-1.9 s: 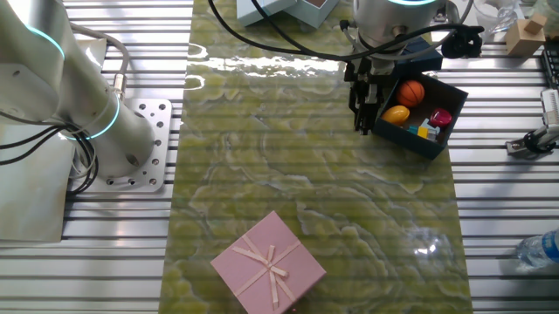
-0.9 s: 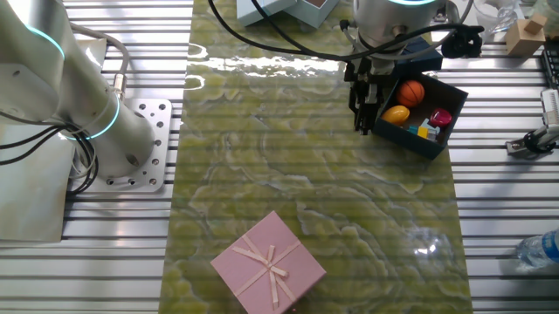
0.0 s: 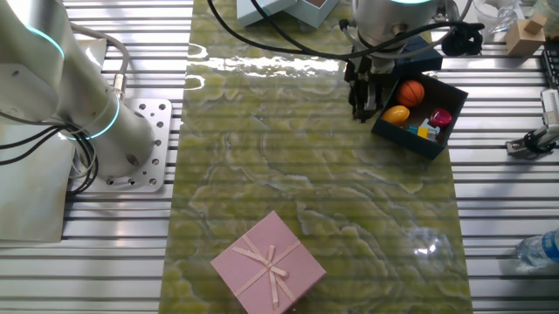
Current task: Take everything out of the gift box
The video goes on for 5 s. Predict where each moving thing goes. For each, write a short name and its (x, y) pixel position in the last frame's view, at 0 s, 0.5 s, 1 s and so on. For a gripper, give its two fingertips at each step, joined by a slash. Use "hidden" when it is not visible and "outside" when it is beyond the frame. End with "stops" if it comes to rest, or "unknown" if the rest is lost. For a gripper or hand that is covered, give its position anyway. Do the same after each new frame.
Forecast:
gripper: (355, 98)/(357, 120) (359, 106)/(359, 108) (358, 107)/(358, 107) (359, 107)/(359, 107) (359, 107)/(359, 107) (359, 107)/(359, 107) (359, 107)/(359, 107) (361, 104)/(361, 104) (364, 103)/(364, 103) (369, 102)/(369, 102) (372, 102)/(372, 102)

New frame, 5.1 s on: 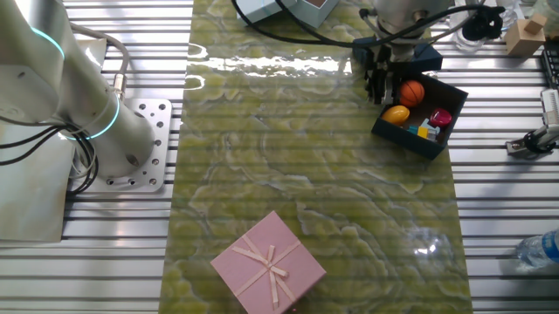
gripper: (373, 103)/(373, 103) (382, 103)/(382, 103) (391, 99)/(391, 99) (396, 102)/(396, 102) (400, 101)/(400, 101) (401, 96)/(401, 96) (400, 97)/(400, 97) (402, 103)/(402, 103) (401, 102)/(403, 107) (401, 102)/(403, 110) (400, 100)/(404, 115)

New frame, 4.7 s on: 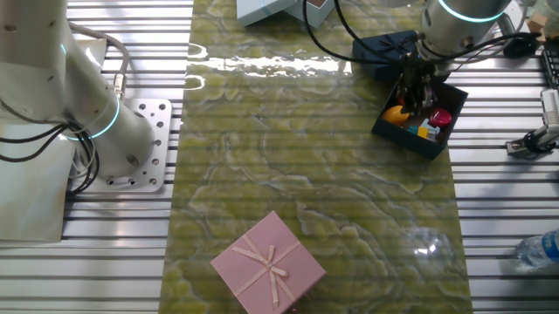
gripper: (401, 102)/(403, 110) (400, 101)/(405, 116) (400, 103)/(405, 118) (399, 105)/(405, 120) stops

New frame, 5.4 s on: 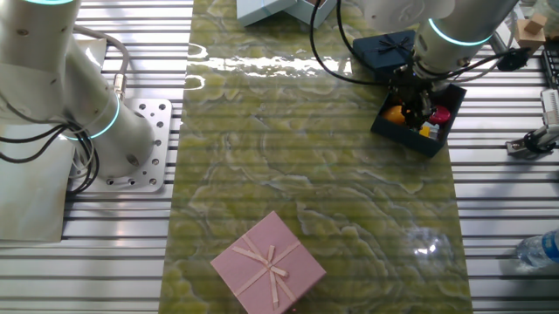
orange toy mango: (395, 115) (394, 115) (393, 115) (392, 114) (392, 114) (391, 115) (390, 113) (391, 108) (390, 108) (378, 118) (365, 129)
gripper: (393, 104)/(404, 127) (395, 107)/(401, 122) (394, 107)/(401, 122) (392, 104)/(403, 126) (393, 105)/(403, 126) (395, 108)/(401, 123) (396, 105)/(402, 119) (399, 98)/(407, 112) (400, 97)/(408, 111) (385, 112)/(394, 127) (366, 125)/(375, 140)

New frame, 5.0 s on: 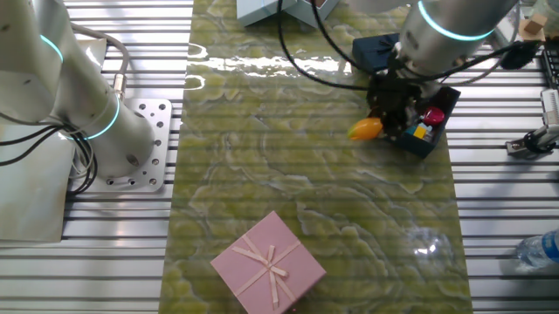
orange toy mango: (365, 129) (355, 140) (345, 150) (340, 155) (340, 157) (341, 162) (349, 173) (347, 178) stops
gripper: (370, 121)/(378, 136) (353, 134)/(361, 148) (349, 142)/(357, 157) (346, 145)/(354, 159) (346, 147)/(354, 160) (346, 148)/(355, 162) (345, 144)/(358, 164) (357, 133)/(374, 156) (378, 124)/(391, 141) (388, 118)/(400, 132) (397, 113)/(407, 127)

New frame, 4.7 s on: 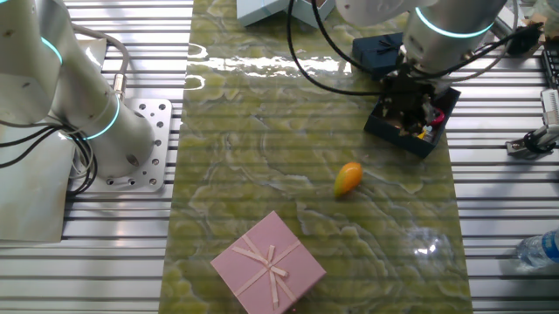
gripper: (391, 117)/(403, 131) (401, 109)/(412, 125) (403, 105)/(417, 127) (403, 107)/(417, 128) (406, 106)/(419, 128) (407, 110)/(417, 127) (407, 113)/(416, 127) stops

